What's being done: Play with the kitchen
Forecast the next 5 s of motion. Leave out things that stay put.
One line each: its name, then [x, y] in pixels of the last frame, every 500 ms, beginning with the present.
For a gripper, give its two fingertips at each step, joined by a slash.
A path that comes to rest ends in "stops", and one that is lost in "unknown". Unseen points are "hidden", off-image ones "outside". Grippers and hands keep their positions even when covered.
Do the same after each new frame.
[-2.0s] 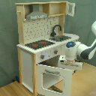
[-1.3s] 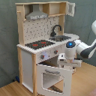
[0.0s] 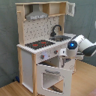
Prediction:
gripper: [65, 58]/[74, 59] [66, 55]/[75, 56] [66, 52]/[75, 53] [64, 49]/[73, 50] [62, 47]/[70, 48] [60, 48]/[68, 48] [59, 50]/[67, 49] [59, 51]/[66, 49] [58, 51]/[64, 49] [57, 53]/[63, 50] [56, 54]/[62, 51]

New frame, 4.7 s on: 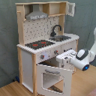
gripper: [57, 54]/[63, 51] [56, 54]/[62, 51] [55, 54]/[60, 52] [53, 53]/[58, 51] [52, 53]/[57, 51] [55, 52]/[55, 52] stops

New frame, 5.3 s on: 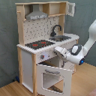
gripper: [55, 52]/[55, 52] [54, 51]/[56, 54] [53, 53]/[56, 57] [52, 52]/[55, 55] [51, 49]/[54, 52] [50, 43]/[52, 46] [48, 36]/[50, 39] [48, 27]/[50, 30] [51, 21]/[53, 24] [54, 16]/[56, 21] [57, 13]/[60, 18]

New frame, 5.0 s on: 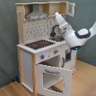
gripper: [57, 13]/[60, 18] [61, 10]/[63, 15] [66, 6]/[68, 13] [72, 4]/[73, 11] [67, 5]/[69, 12] [63, 7]/[65, 14] [59, 10]/[62, 16] [56, 13]/[59, 18] [53, 17]/[56, 21] [51, 23]/[54, 26] [51, 30]/[53, 34]

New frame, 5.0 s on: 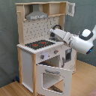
gripper: [51, 30]/[53, 34] [52, 38]/[54, 41] [54, 45]/[56, 49] [57, 50]/[58, 54] [60, 53]/[60, 57] [61, 56]/[61, 61] [62, 59]/[62, 65] [63, 61]/[62, 67] [63, 63]/[61, 70] [62, 66]/[60, 73] [60, 70]/[58, 77]

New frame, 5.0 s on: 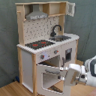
white oven door with window and gray handle: [54, 82] [54, 82] [54, 82] [54, 82] [54, 82] [54, 82] [54, 82] [54, 82] [54, 81] [54, 80] [54, 79]
gripper: [60, 70]/[58, 77] [60, 74]/[57, 81] [60, 77]/[58, 84] [61, 79]/[60, 87] [62, 78]/[61, 86] [64, 76]/[63, 84] [65, 76]/[64, 83] [65, 80]/[65, 80] [67, 80]/[67, 80] [67, 77]/[67, 77] [64, 74]/[64, 74]

